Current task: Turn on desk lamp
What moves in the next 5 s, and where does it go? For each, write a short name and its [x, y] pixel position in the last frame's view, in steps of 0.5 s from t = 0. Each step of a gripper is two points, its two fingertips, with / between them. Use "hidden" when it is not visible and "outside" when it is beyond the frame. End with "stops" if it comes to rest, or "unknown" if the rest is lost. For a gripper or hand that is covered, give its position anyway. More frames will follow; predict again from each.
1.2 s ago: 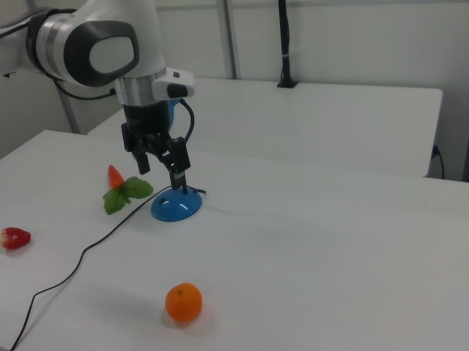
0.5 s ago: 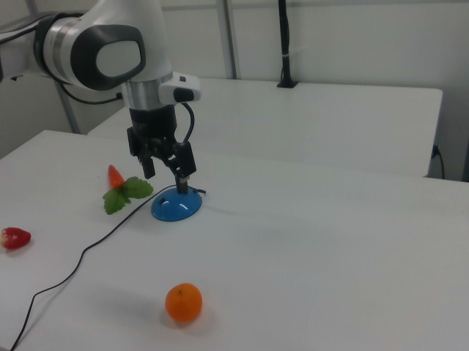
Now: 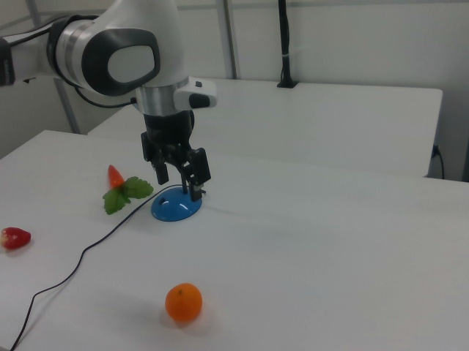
gripper: [196, 198]/[166, 184] [201, 196]/[171, 182] [200, 189]/[188, 183] [178, 186]/[178, 186] [170, 177]/[170, 176] [165, 174]/[164, 174] [160, 185]/[159, 184] [158, 194]/[157, 194] [162, 197]/[161, 197] [167, 195]/[167, 194] [163, 199]/[162, 198]

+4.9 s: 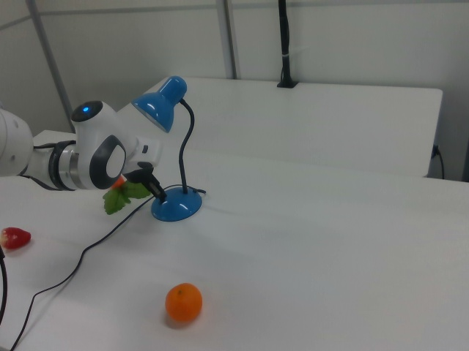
gripper: [163, 197]/[163, 196] [163, 199]/[162, 198] [163, 199]/[162, 198] [165, 198]/[164, 196] [165, 197]/[164, 196] [157, 197]/[156, 195] [149, 193]/[148, 192] [136, 190]/[132, 187] [163, 185]/[139, 169] [171, 186]/[143, 169] [176, 183]/[149, 166]

